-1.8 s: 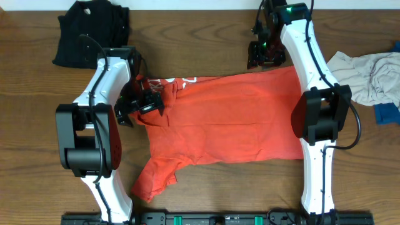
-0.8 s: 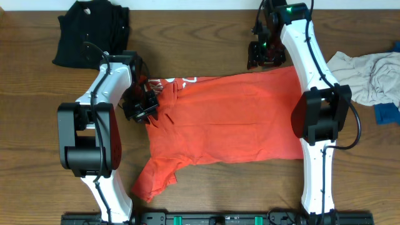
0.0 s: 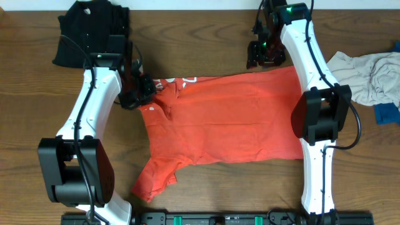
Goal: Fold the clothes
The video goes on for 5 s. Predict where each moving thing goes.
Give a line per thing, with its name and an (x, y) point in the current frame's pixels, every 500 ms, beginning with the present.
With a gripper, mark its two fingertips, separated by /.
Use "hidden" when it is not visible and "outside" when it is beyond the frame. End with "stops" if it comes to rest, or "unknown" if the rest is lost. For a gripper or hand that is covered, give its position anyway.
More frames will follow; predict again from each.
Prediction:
robot's left gripper: (154, 100)/(154, 99) (155, 79)/(156, 78) (139, 64)/(140, 63) (126, 64)/(126, 63) (120, 69)/(120, 68) (119, 77)/(122, 75) (117, 96)/(132, 86) (120, 114)/(144, 99) (146, 124)/(170, 113) (151, 123)/(173, 113) (154, 127)/(173, 120)
robot's right gripper: (248, 67)/(262, 67) (249, 67)/(261, 67) (249, 67)/(261, 67) (252, 71)/(265, 70) (253, 79)/(264, 79) (252, 78)/(264, 78) (250, 79)/(266, 79) (245, 79)/(266, 80) (244, 79)/(266, 80) (246, 79)/(266, 79) (262, 79)/(262, 79)

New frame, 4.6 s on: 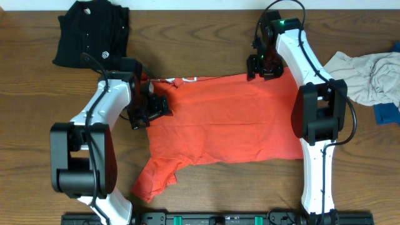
robot's left gripper: (152, 124)/(173, 115) (154, 128)/(173, 120) (153, 129)/(172, 122) (147, 132)/(167, 125) (132, 137)/(153, 130) (124, 125)/(147, 117) (134, 152)/(156, 142) (143, 177)/(164, 168) (144, 175)/(164, 167) (139, 172)/(160, 164) (144, 174)/(160, 167)
robot's right gripper: (250, 79)/(263, 79) (262, 80)/(262, 80) (265, 88)/(265, 88) (271, 86)/(274, 86) (274, 85)/(278, 85) (274, 83)/(293, 83) (282, 75)/(316, 76) (282, 79)/(316, 80) stops

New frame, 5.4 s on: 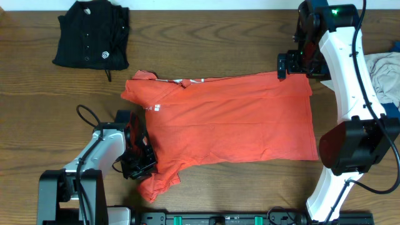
red t-shirt: (221, 121) (220, 121) (213, 122) (209, 122) stops
robot's left gripper: (155, 175)/(158, 173) (154, 167)/(155, 166) (137, 153)/(138, 153) (130, 161)/(131, 160) (130, 158)/(131, 158) (132, 157)/(132, 156) (133, 155)/(133, 155) (133, 154)/(134, 153) (133, 153)/(134, 153) (135, 151)/(136, 151) (136, 151)/(137, 151)
robot's right gripper: (281, 79)/(315, 80) (281, 79)/(315, 80) (281, 79)/(314, 80) (280, 85)/(313, 86) (284, 87)/(319, 89) (313, 95)/(353, 109) (286, 130)/(318, 145) (279, 154)/(305, 175) (276, 161)/(296, 186) (274, 153)/(293, 178) (277, 155)/(294, 180)

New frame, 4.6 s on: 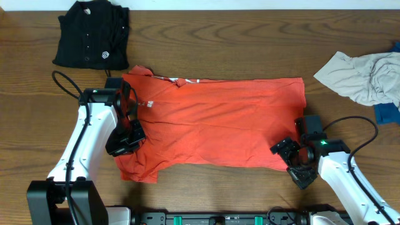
red t-shirt: (209, 122) (209, 122) (209, 122) (209, 122) (209, 122) (209, 119) (209, 111) (209, 105) (207, 102) stops
robot's left gripper: (136, 151)/(136, 151) (136, 151)/(137, 151) (136, 151)/(137, 151) (136, 152)/(137, 151) (135, 158)/(135, 158) (133, 132)/(134, 131) (132, 103)/(133, 103) (128, 94)/(129, 93) (119, 89)/(120, 89) (109, 96)/(131, 84) (106, 105)/(133, 92)
robot's right gripper: (275, 153)/(293, 178) (278, 155)/(294, 178) (280, 158)/(294, 176) (284, 158)/(287, 162) (284, 159)/(284, 159) (282, 149)/(282, 149) (279, 126)/(279, 126) (284, 116)/(284, 116) (288, 105)/(291, 108) (284, 102)/(293, 110) (272, 99)/(286, 108)

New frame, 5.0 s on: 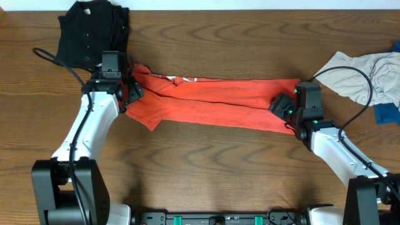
robot's left gripper: (106, 105)/(133, 92) (119, 100)/(145, 89) (129, 106)/(154, 96) (127, 106)/(152, 96) (111, 94)/(138, 84) (125, 96)/(152, 86) (140, 96)/(166, 88) (139, 99)/(166, 90) stops
robot's right gripper: (272, 99)/(286, 108) (252, 102)/(275, 107) (252, 105)/(276, 109) (253, 109)/(277, 113) (257, 110)/(283, 116) (271, 114)/(298, 124) (271, 115)/(296, 124) (283, 111)/(308, 121) (287, 107)/(313, 116) (280, 108)/(305, 115) (277, 103)/(299, 109)

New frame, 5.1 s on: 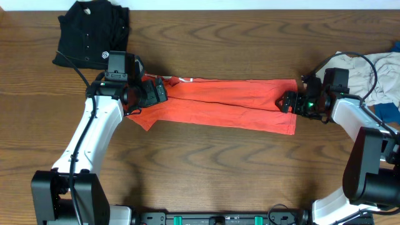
red t-shirt: (205, 102) (205, 102) (205, 102) (205, 102) (221, 106) (240, 111) (225, 111) (220, 112) (216, 112) stops
robot's right gripper: (276, 105)/(299, 110) (267, 111)/(288, 115) (268, 109)/(286, 114) (280, 113)/(280, 113) (294, 120)/(294, 120) (327, 111)/(327, 111) (277, 101)/(277, 101) (250, 119)/(250, 119) (242, 119)/(243, 119) (219, 116)/(237, 114) (250, 100)/(260, 100)

